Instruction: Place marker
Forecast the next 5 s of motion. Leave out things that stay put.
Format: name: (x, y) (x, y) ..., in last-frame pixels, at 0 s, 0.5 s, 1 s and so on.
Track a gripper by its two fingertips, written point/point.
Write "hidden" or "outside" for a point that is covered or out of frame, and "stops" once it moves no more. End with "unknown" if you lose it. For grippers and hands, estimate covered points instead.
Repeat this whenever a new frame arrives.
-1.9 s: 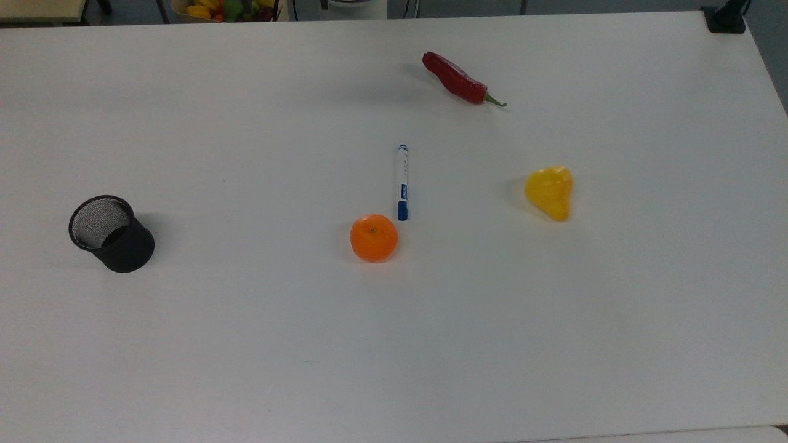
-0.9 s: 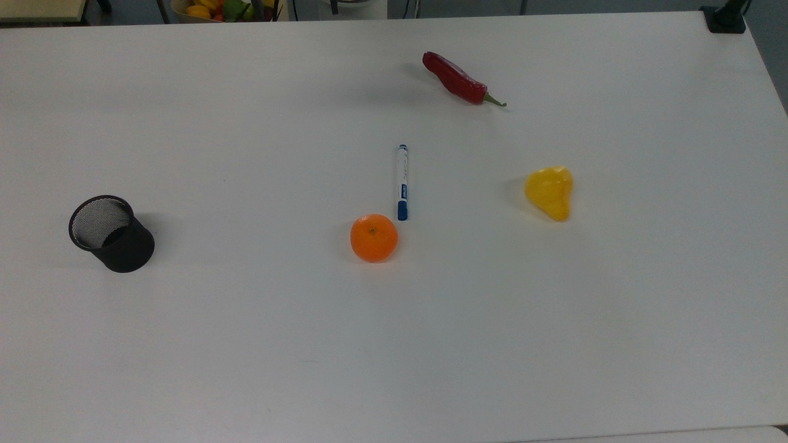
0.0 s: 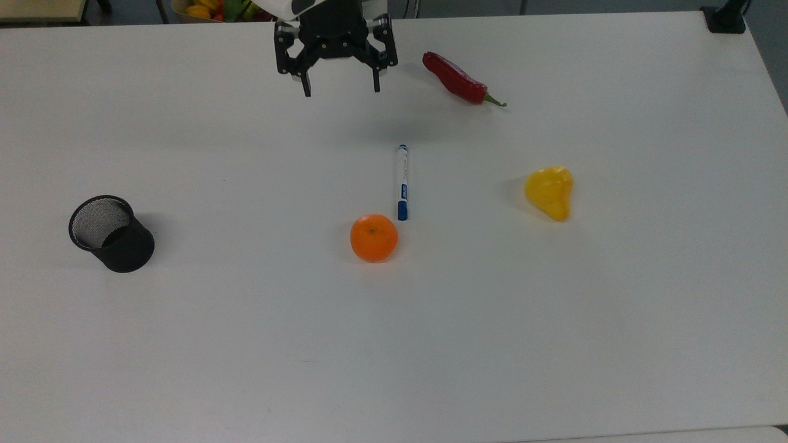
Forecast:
blue and white marker: (403, 182) (403, 182) (403, 182) (403, 182) (403, 182) (403, 182) (396, 182) (390, 171) (355, 126) (285, 89) (198, 84)
black two-finger gripper: (308, 96)/(377, 91) (327, 132)/(386, 129) (345, 156)/(395, 155) (362, 170)/(409, 171) (370, 180)/(414, 181) (377, 182)/(410, 183) (387, 183)/(403, 183) (384, 172)/(397, 172) (350, 127)/(363, 128) (281, 88)/(297, 90) (196, 81)/(213, 86)

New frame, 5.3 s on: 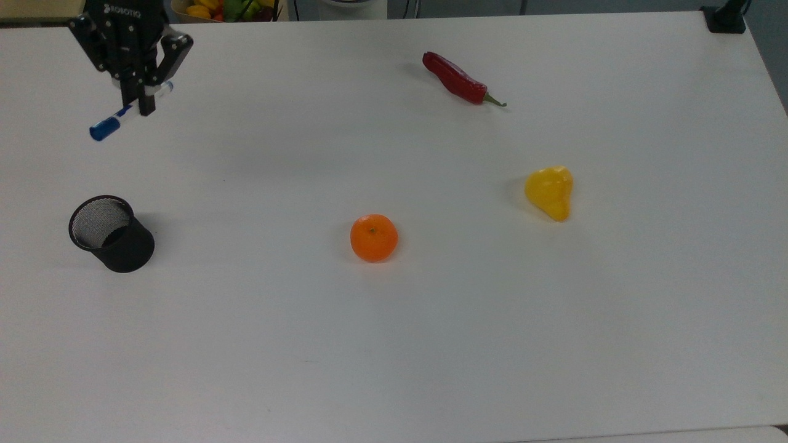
blue and white marker: (130, 111) (65, 162) (40, 198) (59, 216) (81, 229) (99, 231) (114, 231) stops
black two-finger gripper: (129, 108)/(146, 113) (64, 160)/(80, 167) (42, 195)/(56, 203) (56, 214)/(69, 222) (73, 225)/(89, 234) (64, 218)/(98, 236) (51, 203)/(103, 230) (39, 145)/(99, 173) (69, 53)/(130, 75) outside (238, 13)/(315, 12)

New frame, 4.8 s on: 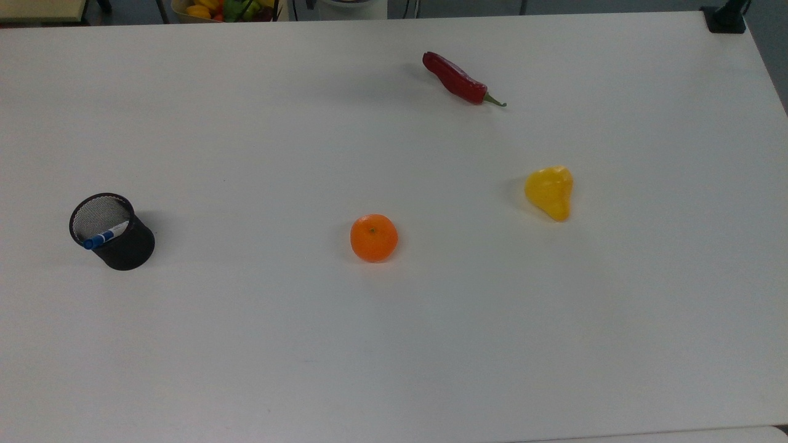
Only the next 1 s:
black two-finger gripper: (234, 9)/(310, 9) (245, 22)/(323, 17) (235, 31)/(312, 26)

